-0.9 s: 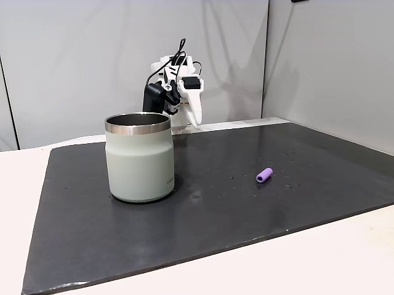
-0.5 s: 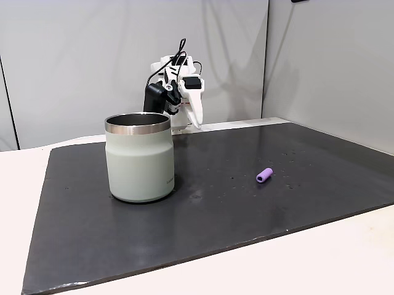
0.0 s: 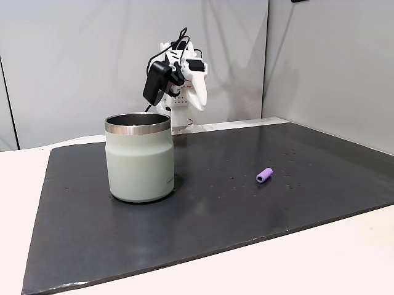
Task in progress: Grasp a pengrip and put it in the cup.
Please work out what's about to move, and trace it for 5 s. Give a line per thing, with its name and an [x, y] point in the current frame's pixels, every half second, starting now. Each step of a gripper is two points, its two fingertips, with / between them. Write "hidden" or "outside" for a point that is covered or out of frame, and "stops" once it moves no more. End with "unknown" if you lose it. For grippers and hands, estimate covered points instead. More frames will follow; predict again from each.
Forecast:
purple pen grip: [264, 175] [264, 175] [264, 175] [264, 175] [264, 175] [264, 175] [262, 175] [261, 132] [203, 77] [163, 83] [143, 95]
white robot gripper: [202, 110]/[204, 105] [213, 100]/[215, 95] [224, 119]/[227, 117] [237, 137]/[243, 136] [257, 148]/[271, 148] [258, 168]/[275, 170] [257, 174]/[269, 177] [256, 132]/[266, 132] [200, 77]/[205, 75] [162, 84]/[162, 81] [143, 96]/[142, 95]

